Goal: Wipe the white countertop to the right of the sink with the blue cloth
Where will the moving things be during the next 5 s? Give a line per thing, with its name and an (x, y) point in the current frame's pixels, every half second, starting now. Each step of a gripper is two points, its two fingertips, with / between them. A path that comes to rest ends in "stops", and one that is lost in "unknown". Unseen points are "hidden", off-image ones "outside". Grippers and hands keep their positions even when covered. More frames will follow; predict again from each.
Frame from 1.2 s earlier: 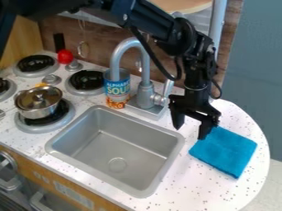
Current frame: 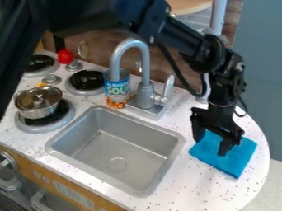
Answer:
blue cloth: (223, 151) (224, 151) (222, 155) (217, 175) (218, 189) (232, 182) (236, 163) (230, 150) (204, 175) (208, 165) (213, 155)
black robot gripper: (198, 142)/(221, 156) (206, 150)/(230, 165) (204, 156)/(227, 171) (197, 177)/(220, 194) (197, 191)/(220, 209) (212, 183)/(234, 204) (218, 163)/(240, 180) (212, 150)/(236, 165) (185, 177)/(209, 194) (190, 167)/(214, 182) (195, 157)/(219, 171)

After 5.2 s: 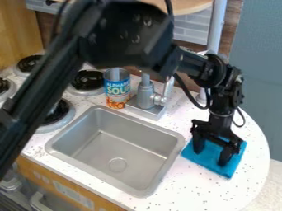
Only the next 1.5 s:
blue cloth: (214, 152) (217, 140) (211, 146) (210, 149)
black robot gripper: (197, 153)/(222, 166) (201, 143)/(225, 154) (195, 149)/(219, 161) (196, 131)/(221, 143)

